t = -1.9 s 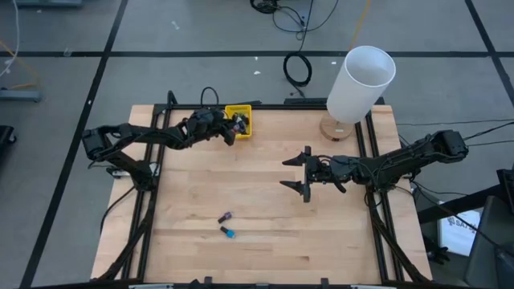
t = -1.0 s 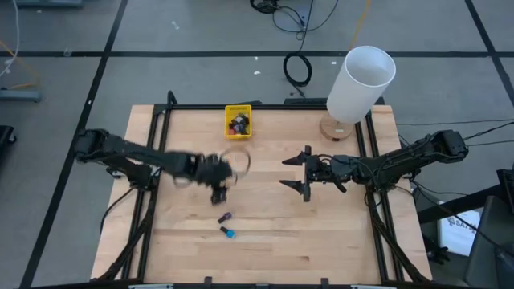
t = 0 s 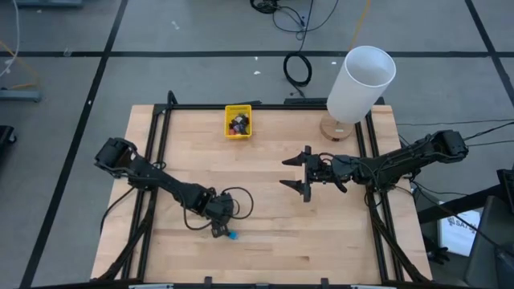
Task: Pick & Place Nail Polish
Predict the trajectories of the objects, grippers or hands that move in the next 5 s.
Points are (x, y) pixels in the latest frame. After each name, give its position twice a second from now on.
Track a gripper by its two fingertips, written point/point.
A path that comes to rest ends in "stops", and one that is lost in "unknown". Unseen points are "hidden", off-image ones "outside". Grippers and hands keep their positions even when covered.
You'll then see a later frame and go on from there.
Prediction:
purple nail polish bottle: hidden hidden hidden hidden hidden hidden hidden (247, 186) (246, 144) (245, 135) (244, 127)
robot's left gripper: (220, 212)/(223, 222) (216, 205)/(220, 215) (218, 202)/(218, 213) (223, 197)/(219, 207) (229, 201)/(223, 210) (230, 203)/(225, 211) (227, 205)/(227, 207) (246, 187)/(245, 189) (243, 139)/(244, 141) (236, 121)/(237, 121) (240, 123)/(241, 125)

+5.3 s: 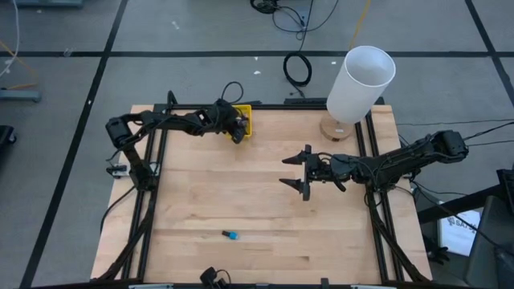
blue nail polish bottle: (230, 234) (230, 234) (230, 234) (230, 234) (230, 235) (231, 236) (233, 232) (231, 219) (223, 197) (228, 172) (232, 142)
robot's left gripper: (239, 123)/(242, 127) (233, 140)/(235, 149) (228, 202)/(226, 213) (227, 230)/(224, 241) (227, 225)/(225, 236) (225, 229)/(223, 235) (229, 230)/(228, 232) (231, 222)/(231, 224) (224, 200)/(224, 202) (230, 172)/(231, 174) (231, 148)/(231, 149)

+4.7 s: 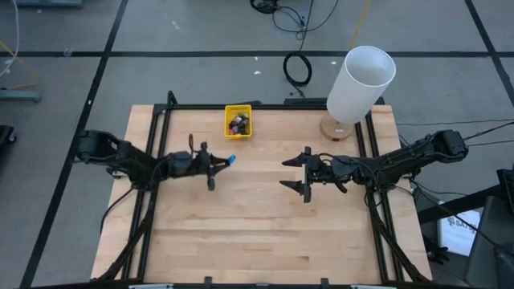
blue nail polish bottle: (230, 161) (233, 129) (238, 116) stops
robot's left gripper: (231, 164)/(231, 165) (233, 133)/(234, 135) (234, 119)/(237, 121) (220, 125)/(228, 132) (200, 145)/(201, 158) (191, 153)/(190, 166) (198, 156)/(197, 169) stops
robot's right gripper: (280, 181)/(281, 164) (280, 181)/(281, 164) (280, 181)/(281, 164) (280, 180)/(282, 163) (304, 182)/(303, 163) (325, 173)/(324, 156) (324, 180)/(323, 162) (326, 185)/(325, 166) (325, 188)/(322, 171) stops

